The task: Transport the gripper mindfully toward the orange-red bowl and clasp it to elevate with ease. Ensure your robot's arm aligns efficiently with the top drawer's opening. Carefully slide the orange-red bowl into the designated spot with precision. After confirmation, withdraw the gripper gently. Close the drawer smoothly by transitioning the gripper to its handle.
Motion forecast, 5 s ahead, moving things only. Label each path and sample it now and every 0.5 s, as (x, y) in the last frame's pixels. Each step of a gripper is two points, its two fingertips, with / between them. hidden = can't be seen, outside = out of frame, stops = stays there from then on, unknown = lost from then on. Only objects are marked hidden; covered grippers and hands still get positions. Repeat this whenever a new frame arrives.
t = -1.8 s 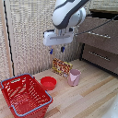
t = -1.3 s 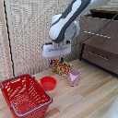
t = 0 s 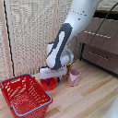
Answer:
orange-red bowl: (48, 83) (48, 83) (48, 83) (47, 82) (47, 77) (48, 66) (49, 55) (49, 45) (50, 34) (53, 18) (59, 2)
gripper: (59, 81)/(50, 84) (59, 81)/(49, 84) (57, 82)/(52, 83) (54, 82)/(53, 82) (55, 76)/(55, 76) (56, 65)/(56, 65) (57, 56)/(57, 56) (57, 45)/(57, 45) (58, 35)/(57, 35) (61, 18)/(60, 19) (68, 3)/(67, 3)

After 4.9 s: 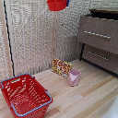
orange-red bowl: (57, 4) hidden hidden hidden hidden hidden (111, 7) (109, 10) (107, 13) hidden hidden
gripper: (66, 5)/(65, 5) outside outside outside outside outside outside outside outside (114, 17)/(114, 17) (116, 19)/(109, 18)

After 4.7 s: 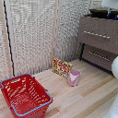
gripper: (115, 18)/(111, 17) outside/(107, 16) (114, 13)/(101, 11) (111, 10)/(98, 8) (109, 9)/(95, 10) (110, 8)/(95, 12) (107, 10)/(93, 15) (108, 11)/(94, 18) (109, 12)/(97, 21) (104, 17)/(93, 27) (98, 22)/(90, 32)

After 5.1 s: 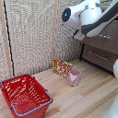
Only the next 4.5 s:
brown drawer with silver handle: (100, 33) (100, 33) (100, 33) (100, 33) (100, 32) (103, 30) (105, 30) (106, 29) (107, 29) (107, 29)
gripper: (98, 23)/(90, 33) (97, 27)/(91, 38) (96, 30)/(91, 40) (95, 32)/(93, 36) (96, 32)/(95, 34) (99, 30)/(98, 32) (104, 29)/(103, 31) (106, 29)/(105, 30) (107, 28)/(102, 35) (107, 27)/(101, 37)

